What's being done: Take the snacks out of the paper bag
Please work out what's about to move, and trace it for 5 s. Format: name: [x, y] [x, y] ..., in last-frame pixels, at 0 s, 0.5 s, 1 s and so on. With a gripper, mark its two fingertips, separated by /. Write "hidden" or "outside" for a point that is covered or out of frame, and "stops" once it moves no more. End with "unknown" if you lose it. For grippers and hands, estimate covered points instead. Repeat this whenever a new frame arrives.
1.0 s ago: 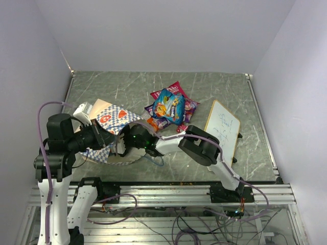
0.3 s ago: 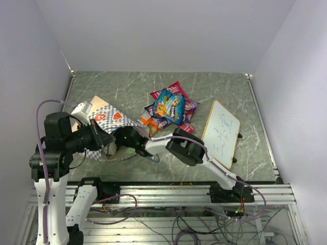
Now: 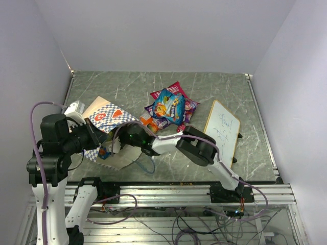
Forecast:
blue checkered paper bag: [111, 134] [111, 136] [112, 136] [115, 138] [115, 140] [114, 140] [110, 139] [110, 139] [104, 140] [106, 142] [106, 142]
green snack bag: [110, 138] [118, 141] [146, 138] [164, 105] [168, 99] stops
blue M&M's packet: [104, 152] [102, 153] [103, 154] hidden hidden [104, 155] [103, 155] [103, 155] hidden [105, 146] [118, 150]
robot's left gripper: [109, 135]/[109, 135] [106, 129]/[106, 129] [105, 126]/[105, 126] [110, 142]/[110, 142] [109, 149]/[109, 149] [110, 138]/[110, 138] [109, 132]/[109, 132] [114, 127]/[114, 127] [118, 126]/[118, 126] [114, 128]/[114, 128] [111, 117]/[111, 117]
robot's right gripper: [112, 130]/[112, 129] [125, 140]/[125, 140] [154, 135]/[154, 135] [175, 100]/[175, 100] [169, 105]/[170, 101] [158, 122]/[160, 107] [120, 166]/[121, 152] [100, 156]/[106, 143] [89, 155]/[95, 142] [103, 146]/[104, 145] [122, 146]/[122, 144]

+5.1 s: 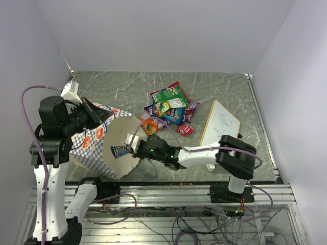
blue checkered paper bag: [106, 142] [119, 129] [112, 129] [105, 130] [99, 131] [102, 132] [86, 137] [92, 135] [90, 136] stops
blue M&M's packet: [121, 151] [141, 111] [147, 92] [151, 84] [153, 83] [154, 84] [155, 87] [164, 90] [170, 95] [171, 97] [171, 97]
robot's left gripper: [112, 112]/[112, 112] [111, 89]/[111, 89] [83, 121]/[83, 121] [69, 138]/[69, 138] [79, 144]/[79, 144] [59, 157]/[64, 138] [40, 163]/[44, 142] [27, 131]/[41, 112] [49, 100]/[70, 89] [53, 98]/[75, 88] [63, 95]/[83, 87]
robot's right gripper: [127, 147]/[127, 146] [149, 110]/[150, 108] [154, 95]/[155, 94] [160, 85]/[161, 84] [162, 83]/[163, 82] [161, 86]/[162, 84] [162, 88]/[164, 87] [170, 90]/[171, 90] [174, 97]/[175, 97] [171, 102]/[183, 100] [183, 88]/[203, 86]

